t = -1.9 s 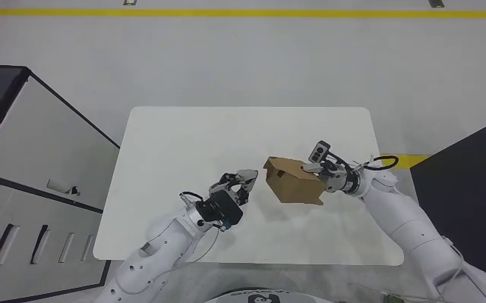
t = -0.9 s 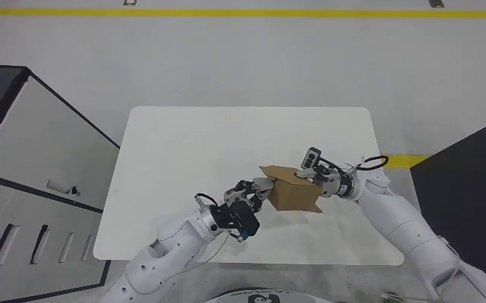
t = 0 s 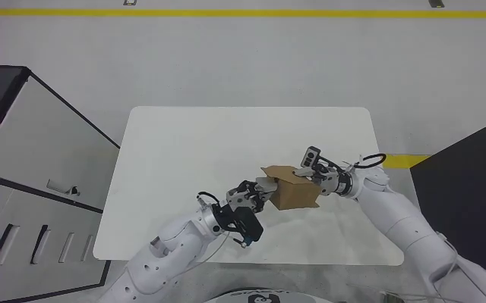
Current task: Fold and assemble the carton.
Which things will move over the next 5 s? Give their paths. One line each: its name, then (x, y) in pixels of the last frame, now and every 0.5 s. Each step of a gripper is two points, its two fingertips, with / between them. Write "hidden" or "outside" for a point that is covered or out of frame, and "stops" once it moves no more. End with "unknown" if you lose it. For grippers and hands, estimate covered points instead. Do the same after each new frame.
brown cardboard carton: (292, 187) (292, 188) (292, 188) (291, 190) (290, 192) (290, 191) (290, 191) (294, 185) (296, 180) stops
robot's left gripper: (277, 181)/(277, 181) (282, 184)/(283, 184) (283, 185)/(283, 185) (282, 183)/(282, 183) (284, 187)/(285, 188) (282, 188)/(282, 188) (279, 186)/(280, 186) (276, 179)/(276, 179) (263, 168)/(263, 169) (274, 174)/(274, 174) (275, 174)/(275, 174)
robot's right gripper: (292, 176)/(292, 177) (290, 176)/(290, 177) (290, 177)/(290, 177) (290, 178)/(290, 178) (289, 180)/(289, 181) (289, 181)/(289, 181) (290, 179)/(290, 180) (294, 175)/(293, 175) (303, 168)/(302, 168) (297, 172)/(297, 172) (303, 173)/(303, 173)

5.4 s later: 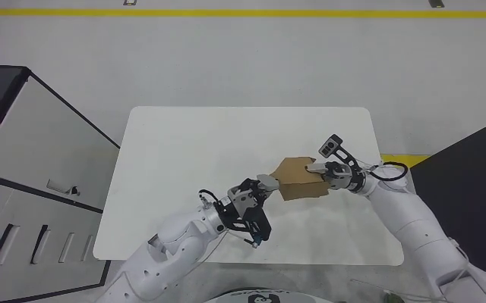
brown cardboard carton: (300, 179) (298, 182) (298, 183) (298, 186) (298, 189) (296, 193) (301, 190) (299, 188) (298, 190) (298, 192) (301, 187)
robot's left gripper: (277, 179)/(278, 179) (281, 185)/(281, 185) (278, 183)/(278, 183) (281, 188)/(281, 189) (285, 192)/(285, 192) (288, 194)/(288, 194) (283, 189)/(283, 189) (284, 192)/(284, 193) (289, 194)/(289, 194) stops
robot's right gripper: (304, 171)/(303, 171) (299, 175)/(299, 175) (298, 176)/(297, 176) (297, 179)/(297, 180) (296, 183)/(296, 183) (294, 187)/(293, 187) (300, 184)/(300, 184) (304, 180)/(303, 180) (299, 184)/(298, 184) stops

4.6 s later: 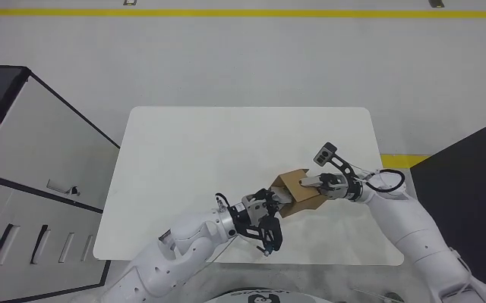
brown cardboard carton: (298, 192) (301, 186) (304, 181) (302, 183) (302, 179) (301, 170) (305, 164) (296, 160) (291, 164) (279, 171) (270, 179)
robot's left gripper: (291, 193)/(291, 193) (291, 190)/(291, 190) (279, 174)/(286, 194) (262, 164)/(283, 209) (252, 162)/(276, 208) (241, 154)/(268, 201) (229, 151)/(256, 199) (215, 154)/(235, 200) (212, 154)/(231, 199) (199, 155)/(215, 201) (192, 152)/(208, 194)
robot's right gripper: (298, 185)/(298, 186) (298, 184)/(298, 184) (308, 172)/(307, 173) (306, 174)/(306, 175) (307, 174)/(307, 174) (303, 166)/(303, 167) (291, 171)/(291, 171) (283, 176)/(283, 175) (281, 182)/(281, 182) (270, 190)/(270, 189) (266, 194)/(266, 193)

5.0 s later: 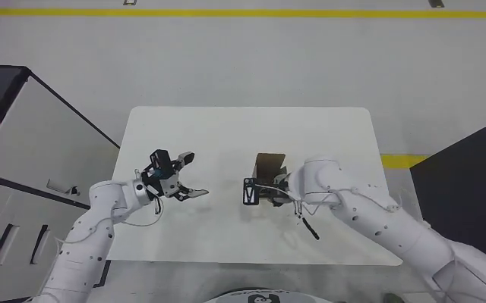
brown cardboard carton: (270, 179) (263, 183) (260, 186) (259, 186) (259, 186) (259, 186) (259, 186) (259, 185) (258, 183) stops
robot's right gripper: (266, 194)/(266, 193) (261, 198)/(260, 196) (259, 200)/(259, 189) (261, 189)/(261, 189) (257, 191)/(257, 190) (255, 193)/(255, 192) (254, 193)/(254, 193) (254, 193)/(254, 193) (254, 194)/(254, 193) (251, 190)/(251, 190) (252, 187)/(252, 187)

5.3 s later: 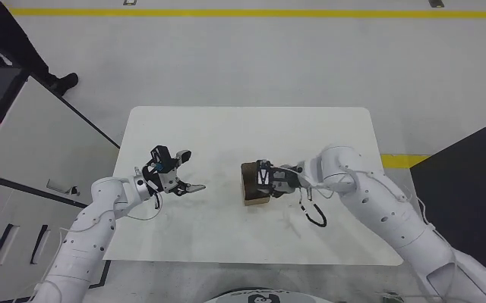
robot's left gripper: (188, 151)/(205, 189) (188, 151)/(205, 189) (188, 151)/(205, 189) (195, 156)/(206, 181) (226, 182)/(226, 182) (237, 187)/(237, 187) (242, 185)/(242, 186) (244, 185)/(244, 186) (248, 188)/(248, 189) stops
robot's right gripper: (257, 187)/(257, 186) (262, 187)/(262, 187) (272, 184)/(272, 184) (273, 183)/(273, 182) (282, 178)/(282, 178) (272, 180)/(272, 180) (263, 180)/(263, 180) (259, 182)/(259, 181) stops

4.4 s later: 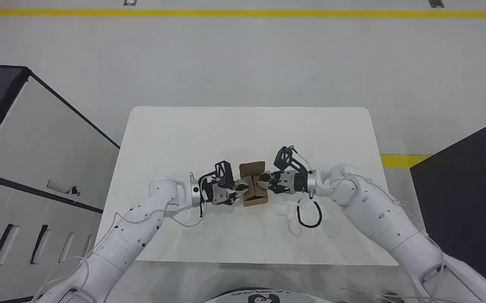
robot's left gripper: (249, 188)/(249, 188) (250, 189)/(250, 190) (250, 190)/(250, 190) (251, 189)/(251, 190) (251, 190)/(251, 190) (251, 190)/(251, 191) (250, 190)/(250, 190) (245, 185)/(245, 186) (233, 166)/(242, 210) (232, 170)/(241, 214) (234, 178)/(243, 221)
robot's right gripper: (258, 182)/(258, 182) (258, 183)/(258, 183) (258, 184)/(258, 184) (256, 183)/(257, 182) (256, 184)/(256, 184) (256, 185)/(256, 185) (256, 185)/(256, 185) (267, 179)/(267, 178) (279, 188)/(278, 165) (285, 174)/(277, 158) (286, 155)/(275, 150)

